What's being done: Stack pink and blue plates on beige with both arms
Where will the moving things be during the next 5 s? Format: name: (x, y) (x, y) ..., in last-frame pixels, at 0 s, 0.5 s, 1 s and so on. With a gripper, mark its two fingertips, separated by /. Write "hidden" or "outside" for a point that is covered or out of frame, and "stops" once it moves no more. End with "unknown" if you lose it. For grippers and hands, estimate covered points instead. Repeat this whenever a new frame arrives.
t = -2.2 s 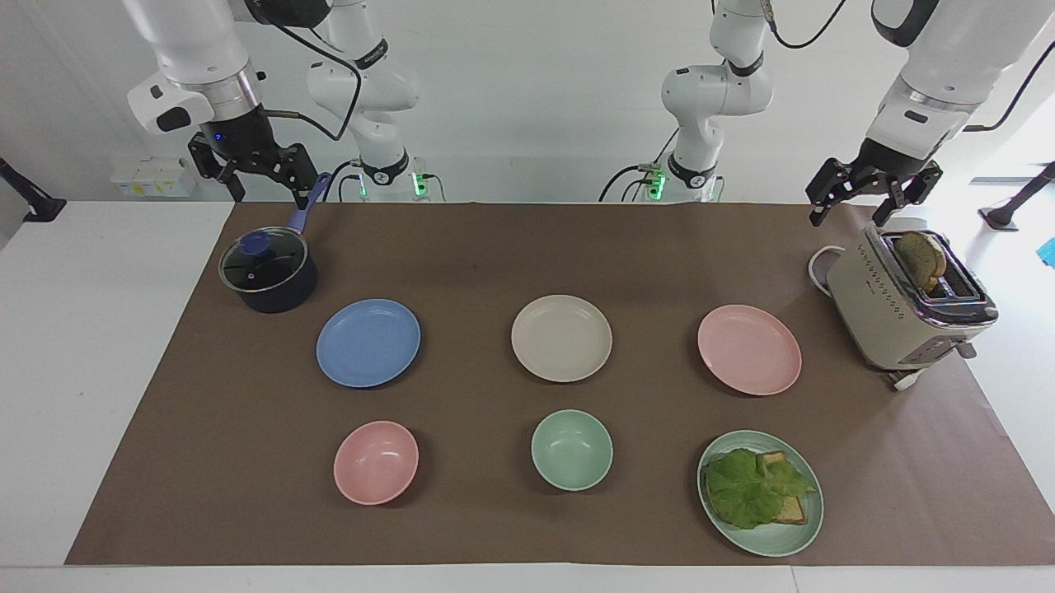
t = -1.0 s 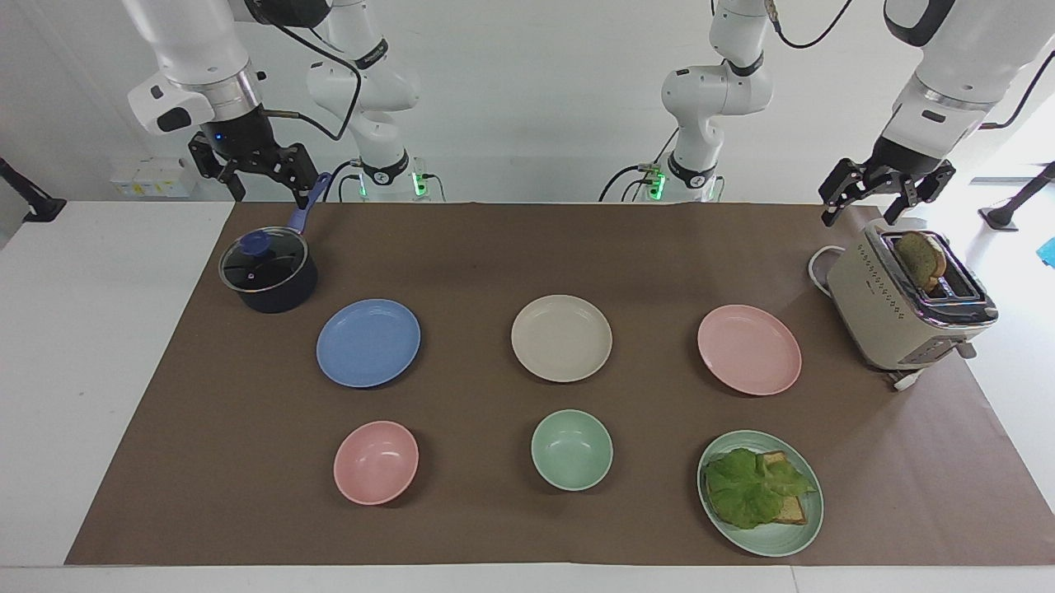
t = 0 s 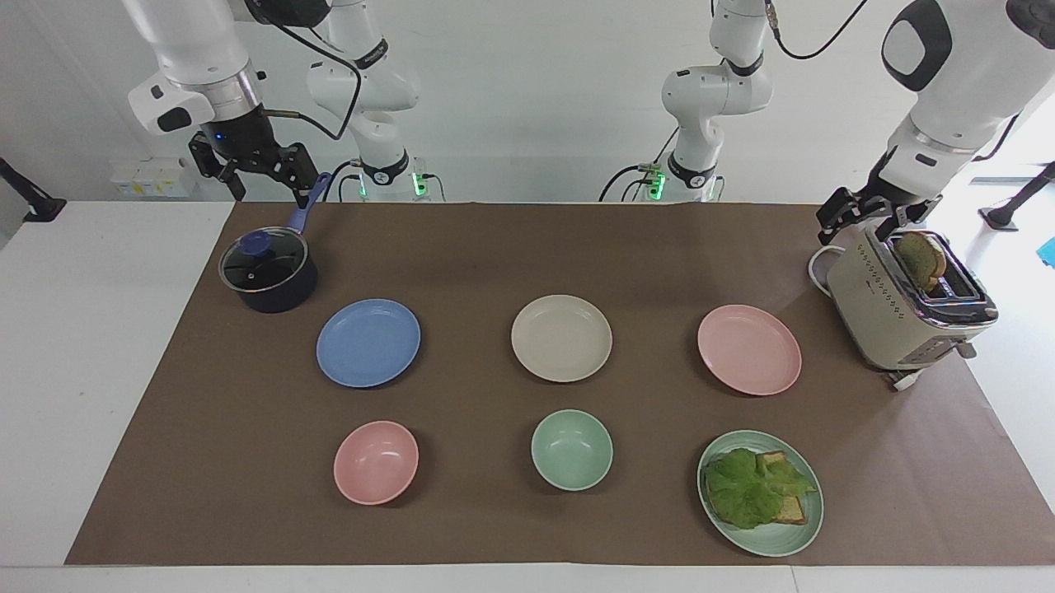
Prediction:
pink plate: (748, 349) (748, 349) (748, 349) (745, 350) (745, 343) (698, 324) (592, 326) (577, 336) (568, 339) stops
robot's left gripper: (826, 241)/(879, 237) (804, 292)/(850, 286) (777, 345)/(816, 335) (774, 348)/(793, 342) (792, 330)/(794, 329) (745, 310)/(747, 310) (637, 310)/(639, 309) (612, 322)/(614, 322) (608, 325)/(624, 320) (631, 318)/(668, 309) (753, 274)/(800, 271)

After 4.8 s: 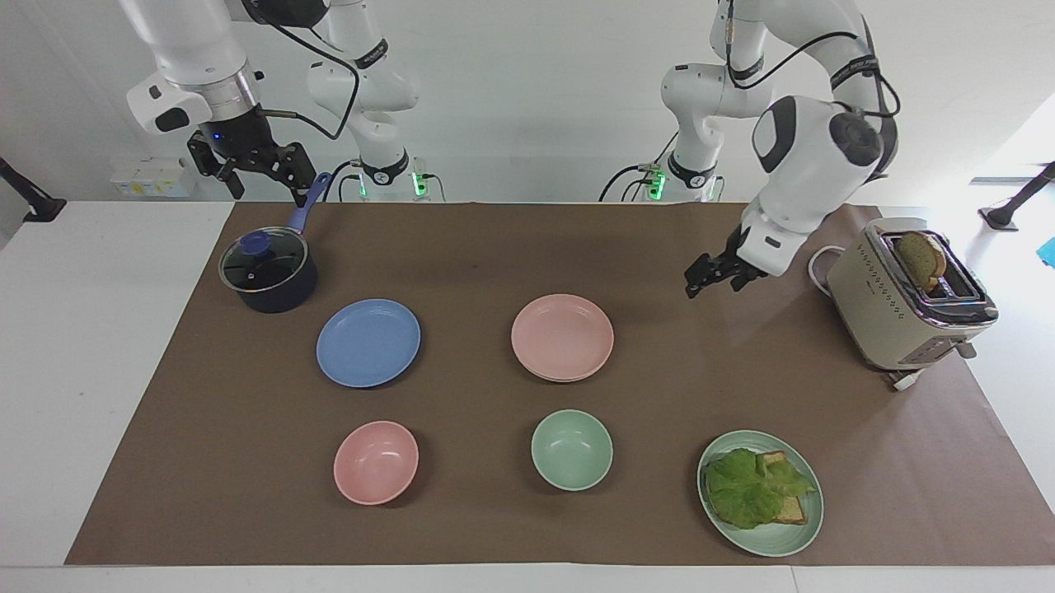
blue plate: (368, 343) (368, 343) (368, 343) (368, 343) (368, 343) (368, 343) (368, 343) (368, 343) (369, 345) (396, 334) (481, 316)
robot's left gripper: (693, 295)/(734, 288) (790, 254)/(845, 254) (815, 239)/(874, 239) stops
robot's right gripper: (241, 195)/(300, 203) (242, 195)/(300, 203) (241, 194)/(300, 202) (234, 196)/(292, 205) (257, 249)/(311, 257) (289, 311)/(336, 317) (296, 339)/(340, 343) (314, 345)/(330, 346) (319, 343)/(322, 344) (344, 326)/(347, 326) (432, 310)/(434, 310)

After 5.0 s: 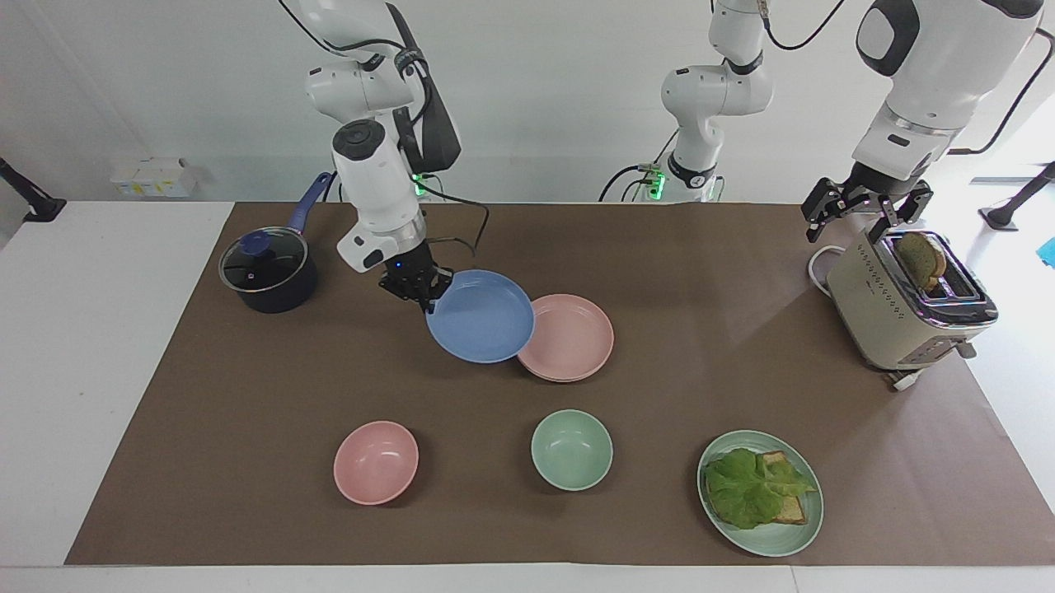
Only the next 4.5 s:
blue plate: (480, 316) (545, 316) (560, 331) (568, 322) (563, 326) stops
robot's right gripper: (430, 310)/(433, 310) (493, 310)/(496, 310) (509, 326)/(511, 326) (519, 321)/(522, 321) (510, 322)/(526, 321) (493, 323)/(531, 320) (443, 323)/(487, 323) (328, 277)/(375, 283) (241, 230)/(292, 238) (234, 201)/(291, 211)

